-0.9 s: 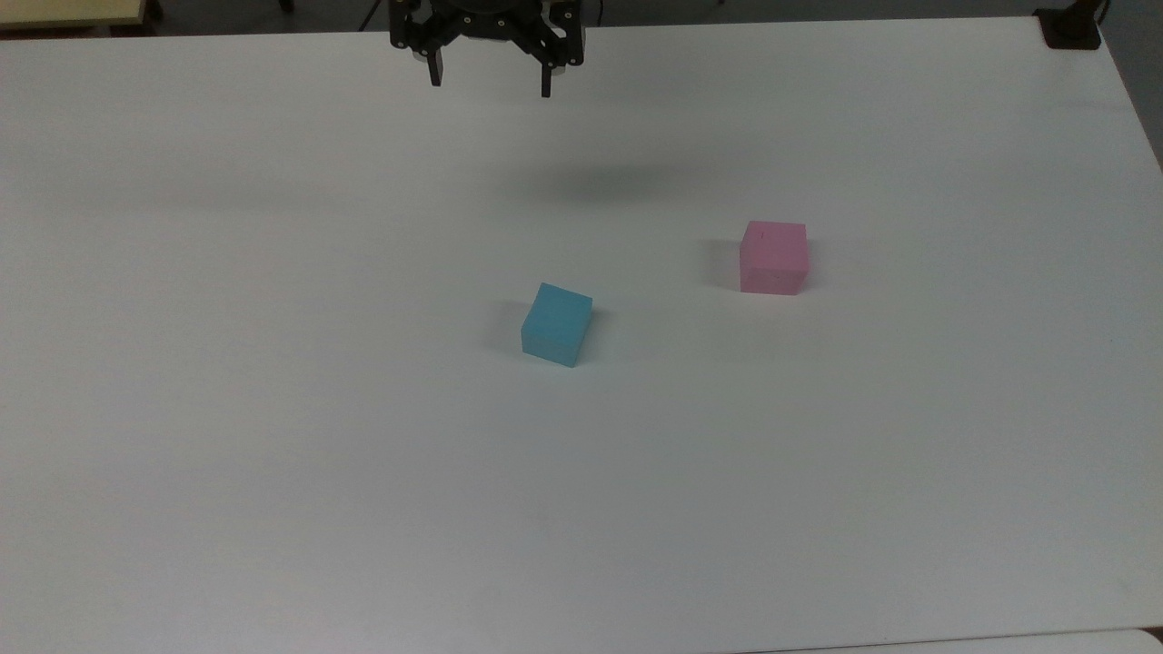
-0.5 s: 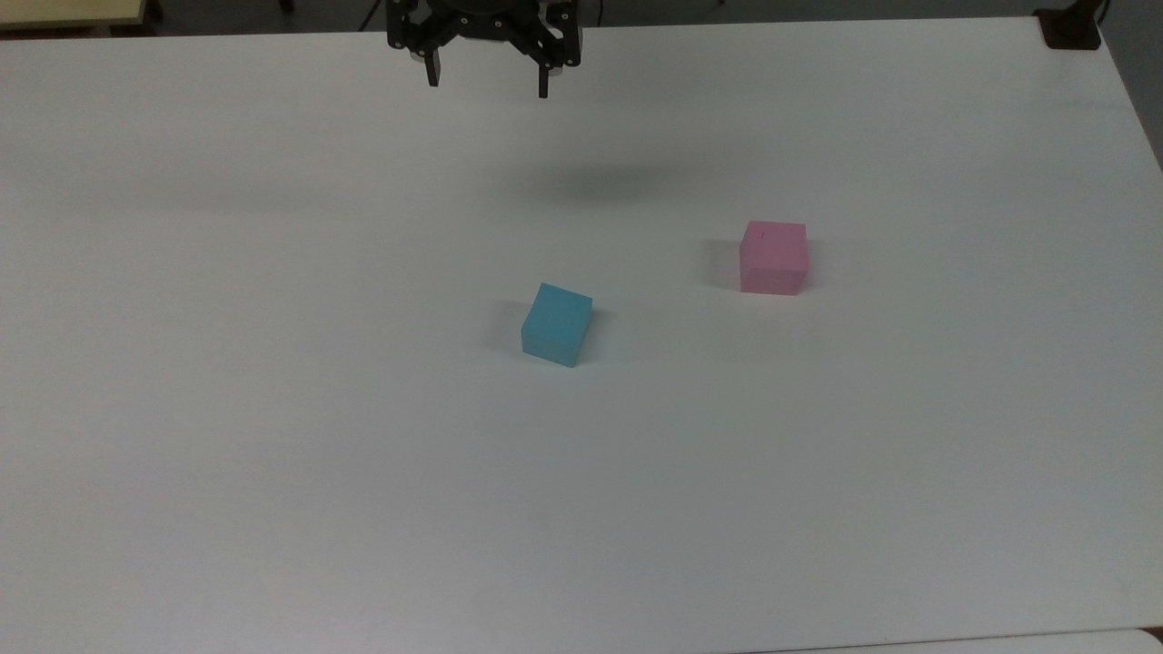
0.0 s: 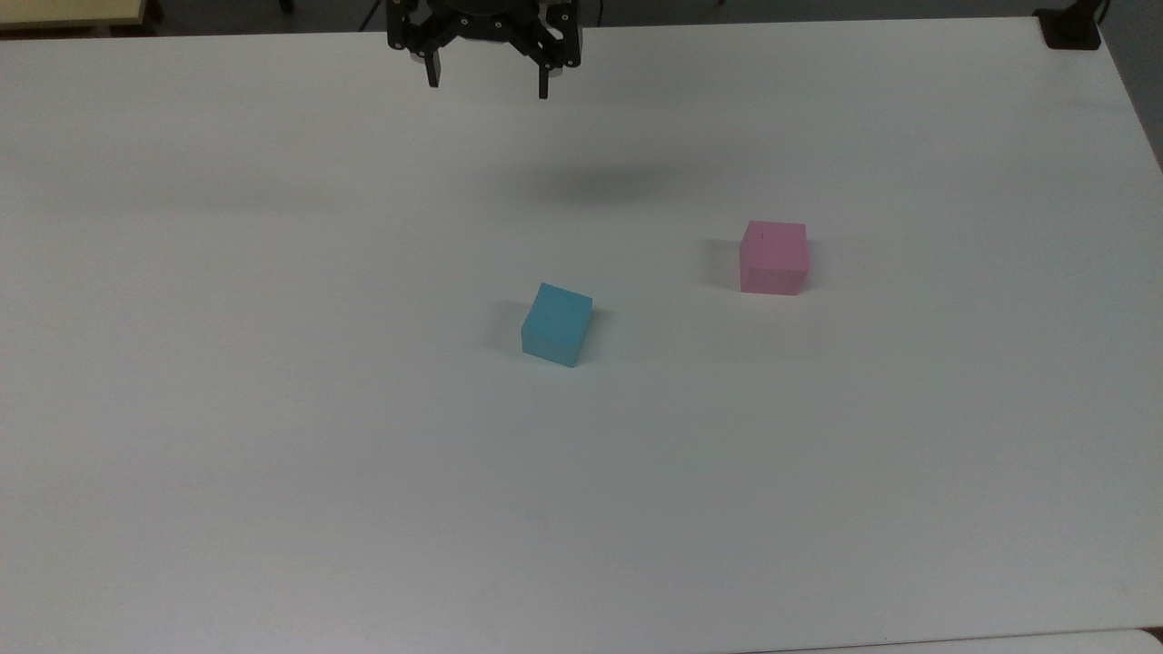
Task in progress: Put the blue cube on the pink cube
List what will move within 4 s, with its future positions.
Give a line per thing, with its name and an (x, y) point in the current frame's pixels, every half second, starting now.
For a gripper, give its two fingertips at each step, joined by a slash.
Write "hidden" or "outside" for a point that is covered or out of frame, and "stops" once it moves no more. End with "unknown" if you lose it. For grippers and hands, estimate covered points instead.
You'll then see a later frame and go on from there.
blue cube: (556, 323) (556, 323) (556, 323) (556, 323) (567, 329) (699, 270) (773, 240) (781, 235) (781, 234)
gripper: (440, 79)/(539, 90) (474, 149)/(568, 159) (534, 261)/(614, 282) (531, 290)/(605, 315) (545, 313)/(590, 327) (678, 255)/(726, 260) (756, 226)/(803, 230) (761, 216)/(830, 222) (702, 176)/(791, 183)

